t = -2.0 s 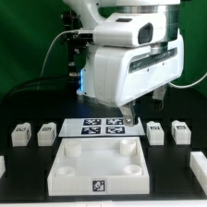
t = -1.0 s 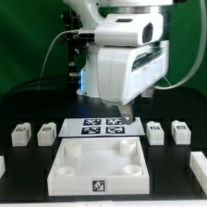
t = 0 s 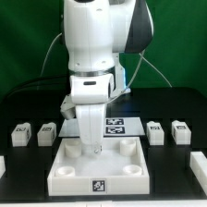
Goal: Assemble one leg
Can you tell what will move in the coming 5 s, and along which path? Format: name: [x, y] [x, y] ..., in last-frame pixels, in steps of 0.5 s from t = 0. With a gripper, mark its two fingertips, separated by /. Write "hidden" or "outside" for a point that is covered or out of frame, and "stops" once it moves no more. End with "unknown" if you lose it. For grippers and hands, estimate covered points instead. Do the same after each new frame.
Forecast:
white square tabletop: [99, 166] [99, 166] [97, 168] [108, 170] [127, 174] [147, 177] [155, 179] stops
gripper: [96, 153]/[98, 138] [96, 148]/[97, 142] [96, 146]/[96, 144] [101, 146]/[101, 144] [143, 150]/[143, 148] [142, 157]/[142, 156] [143, 160]/[142, 153] [143, 166]/[140, 148] [143, 166]/[140, 148] [150, 150]/[153, 134] [176, 135]/[196, 124]

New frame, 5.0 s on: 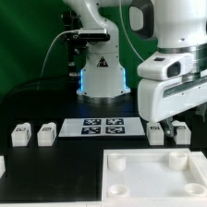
white table leg with tags: [181, 133] [181, 133] [181, 133] [181, 133] [181, 133] [183, 132] [185, 132] [188, 132] [187, 113] [188, 98] [190, 94]
gripper: [176, 135]/[196, 124] [171, 133]/[202, 128] [172, 128]/[203, 124] [172, 129]/[202, 125] [174, 130]/[204, 126] [175, 135]/[204, 132] [183, 134]/[196, 133] [183, 134]/[196, 133] [183, 125]/[197, 123] [183, 85]/[198, 83] [184, 77]/[202, 73]

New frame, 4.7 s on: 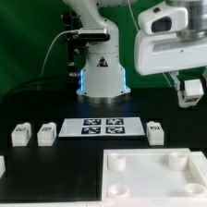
white table leg with tags: [190, 93] [190, 95] [190, 97] [200, 120] [198, 147] [198, 158] [198, 164] [197, 168] [195, 168] stops
gripper: [184, 89]/[200, 87] [191, 67]/outside [186, 72]/[205, 69] [187, 105]/outside [186, 134]/[205, 130] [185, 143]/[205, 139] [186, 148]/[205, 144] [185, 152]/[205, 148] [186, 151]/[205, 148] [173, 155]/outside [173, 155]/outside

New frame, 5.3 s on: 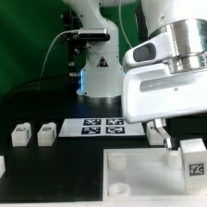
gripper: [177, 149]/outside [171, 155]/outside [171, 157]/outside [182, 155]/[203, 152] [187, 152]/[205, 157] [192, 150]/[201, 158] [196, 150]/[201, 160] [192, 140]/outside [178, 148]/outside [178, 155]/outside [189, 155]/outside

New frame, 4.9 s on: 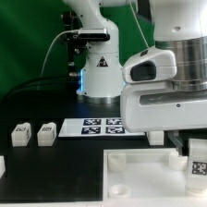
gripper: [187, 155]/outside [186, 155]/outside [195, 151]/outside [201, 151]/outside [182, 154]/outside [176, 159]/outside [188, 158]/outside [185, 159]/[199, 167] [190, 158]/[194, 168] [189, 151]/outside [178, 157]/outside

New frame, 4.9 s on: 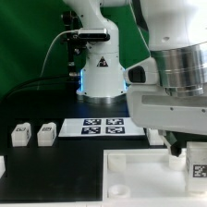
gripper: [179, 156]/outside [181, 162]/outside [182, 157]/outside [194, 157]/outside [194, 157]/outside [201, 157]/[205, 171] outside/[205, 172] [197, 149]/outside [186, 153]/outside [180, 161]/outside [190, 160]/outside

